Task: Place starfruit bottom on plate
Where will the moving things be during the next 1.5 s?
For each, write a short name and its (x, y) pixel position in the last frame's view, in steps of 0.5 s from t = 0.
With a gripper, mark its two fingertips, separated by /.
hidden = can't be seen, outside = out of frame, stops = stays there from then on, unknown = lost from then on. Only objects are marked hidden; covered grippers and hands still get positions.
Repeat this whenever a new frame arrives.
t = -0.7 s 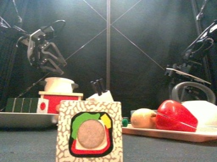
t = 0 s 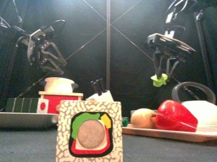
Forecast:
green toy starfruit half: (159, 80) (163, 91) (166, 108) (164, 116)
right gripper: (158, 79)/(167, 81) (163, 89)/(170, 91) (165, 106)/(172, 107) (163, 115)/(170, 115)

